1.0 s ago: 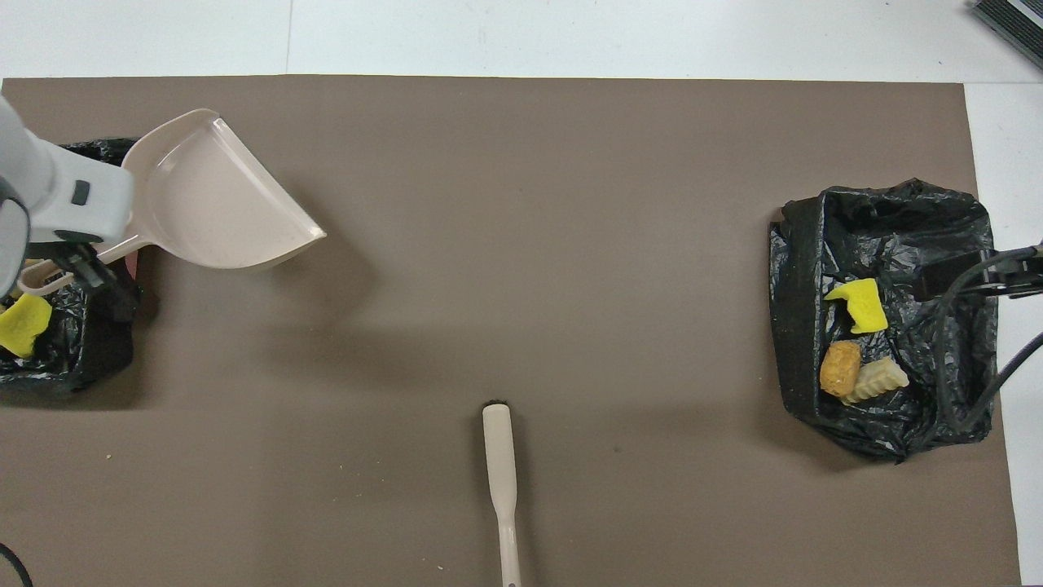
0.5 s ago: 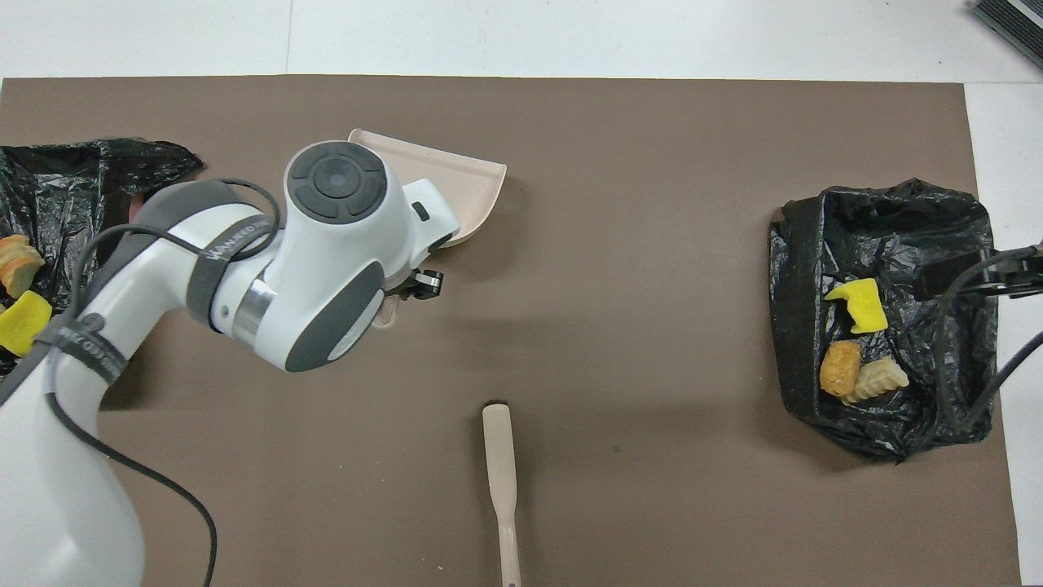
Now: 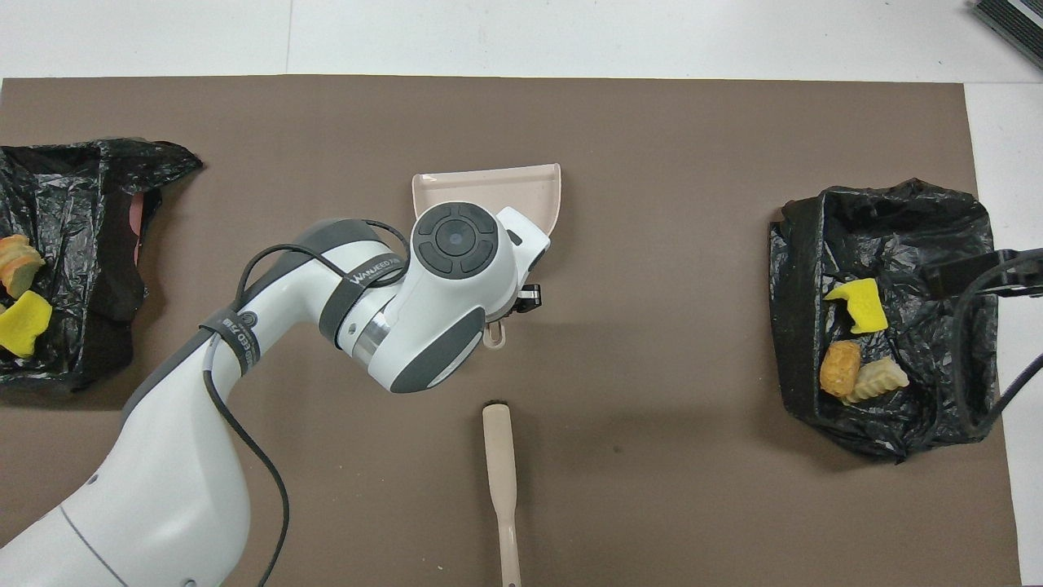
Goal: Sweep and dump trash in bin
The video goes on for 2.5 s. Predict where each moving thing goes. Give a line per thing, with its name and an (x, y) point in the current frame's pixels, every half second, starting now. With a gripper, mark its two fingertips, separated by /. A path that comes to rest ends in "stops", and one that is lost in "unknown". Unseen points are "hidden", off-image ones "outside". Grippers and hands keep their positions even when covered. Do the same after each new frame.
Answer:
robot's left gripper: (504, 308)/(483, 310) (520, 307)/(473, 309) (434, 291)/(367, 284) (302, 302)/(222, 293) (122, 321)/(20, 309) (65, 298)/outside

